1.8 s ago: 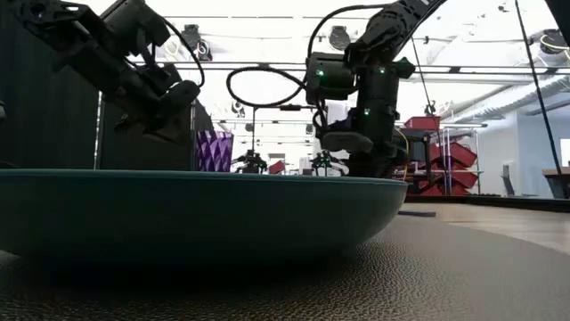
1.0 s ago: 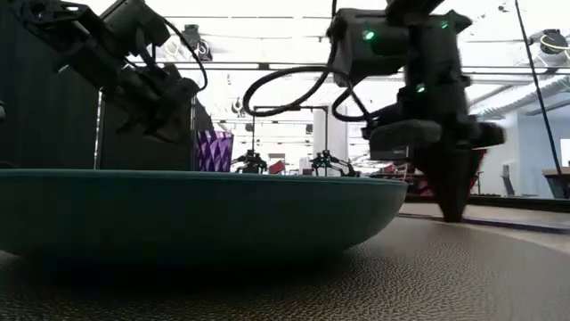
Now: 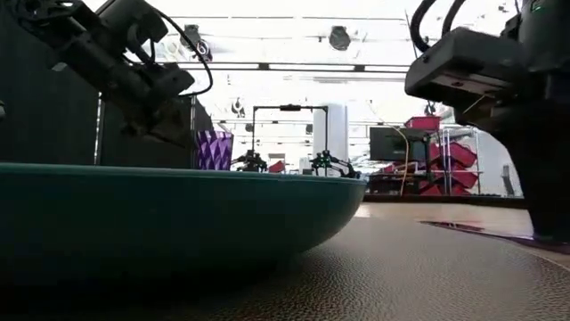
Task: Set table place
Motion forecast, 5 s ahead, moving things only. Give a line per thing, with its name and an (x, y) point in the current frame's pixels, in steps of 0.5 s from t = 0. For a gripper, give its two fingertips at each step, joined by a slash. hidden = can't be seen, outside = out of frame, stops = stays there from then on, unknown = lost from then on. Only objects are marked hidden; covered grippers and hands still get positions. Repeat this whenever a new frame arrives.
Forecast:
iridescent purple table knife: (517, 238) (507, 237) (503, 236) (514, 233) (526, 231) (533, 232) (533, 232) (534, 232) (534, 233) (531, 232) (525, 232)
right gripper: (541, 241)/(561, 243) (527, 239)/(555, 241) (518, 238)/(553, 241) (502, 216)/(535, 217) (499, 207)/(530, 209) (512, 217)/(543, 221) (526, 226)/(556, 228) (532, 229)/(562, 232) (536, 232)/(566, 235) (538, 235)/(567, 236) (539, 239)/(567, 237)

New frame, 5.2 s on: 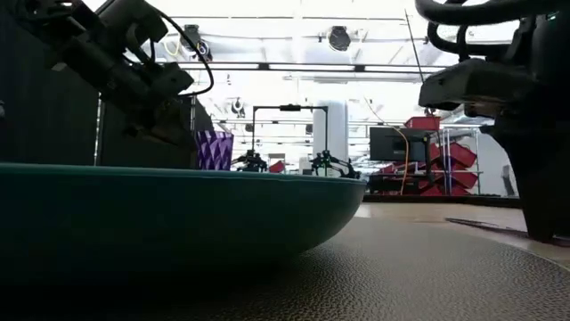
iridescent purple table knife: (518, 233) (508, 236) (501, 238) (501, 238) (501, 238) (500, 237) stops
right gripper: (540, 241)/(565, 239) (529, 237)/(547, 239) (520, 238)/(540, 241) (525, 238)/(547, 241) (529, 239)/(555, 241) (527, 238)/(557, 241) (521, 166)/(549, 170) (456, 28)/(465, 27) (395, 131)/(403, 131) (382, 201)/(389, 202) (388, 214)/(395, 215)

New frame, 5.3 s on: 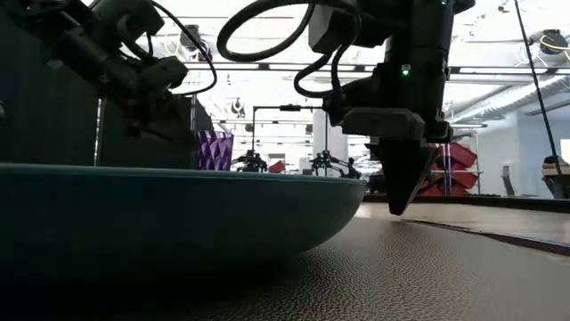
left gripper: (198, 147)/(191, 146) (198, 147)/(191, 146) (198, 147)/(191, 146) (211, 112)/(206, 115) (202, 93)/(197, 98) (145, 67)/(137, 72) (78, 63)/(41, 76) outside outside outside outside
right gripper: (393, 214)/(399, 215) (395, 219)/(402, 219) (382, 203)/(390, 204) (370, 150)/(377, 152) (340, 109)/(345, 113) (313, 85)/(317, 91) (322, 69)/(327, 76) (332, 73)/(337, 81) (340, 81)/(345, 89) (346, 93)/(352, 100) (347, 95)/(354, 103)

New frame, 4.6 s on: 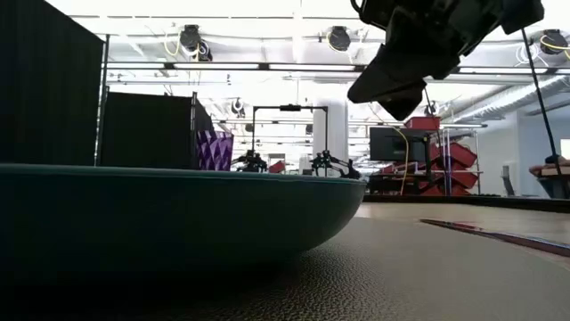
left gripper: outside outside outside outside outside outside outside outside (27, 210)/(4, 210) (49, 219)/(22, 219) (46, 221)/(22, 221)

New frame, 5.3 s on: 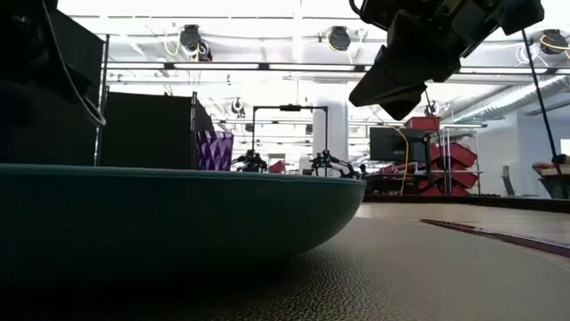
iridescent spoon: hidden hidden hidden hidden (69, 134) hidden (289, 31) (294, 25) (307, 26) (317, 32) (325, 38)
left gripper: (45, 223)/(22, 223) (18, 225)/(3, 225) (11, 227)/(2, 227) (13, 227)/(4, 227) (45, 158)/(35, 159) (173, 50)/(166, 55) (267, 12)/(263, 20) (296, 9)/(292, 16) (308, 9)/(304, 17) (319, 11)/(314, 19) (330, 12)/(319, 29)
right gripper: (349, 99)/(355, 107) (350, 101)/(357, 108) (350, 101)/(357, 108) (349, 101)/(356, 108) (355, 106)/(361, 113) (343, 44)/(347, 51) (328, 19)/(332, 27) (314, 28)/(320, 40) (305, 31)/(319, 47) (304, 41)/(316, 53) (310, 56)/(316, 63)

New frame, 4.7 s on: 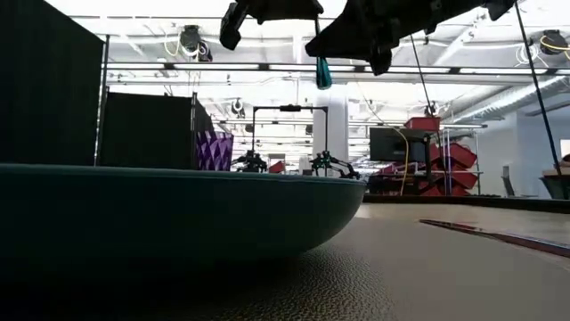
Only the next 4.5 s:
iridescent spoon: (319, 34) (329, 41) (390, 53) (501, 40) (539, 81) (539, 119) (529, 143) (519, 168) (517, 178) (520, 179)
left gripper: (322, 9)/(317, 18) (336, 15)/(320, 36) (322, 40)/(304, 60) (279, 12)/(264, 29) (256, 3)/(249, 13) (249, 2)/(247, 9) stops
right gripper: (305, 48)/(312, 55) (314, 62)/(318, 69) (389, 86)/(395, 91) outside outside outside outside outside outside outside

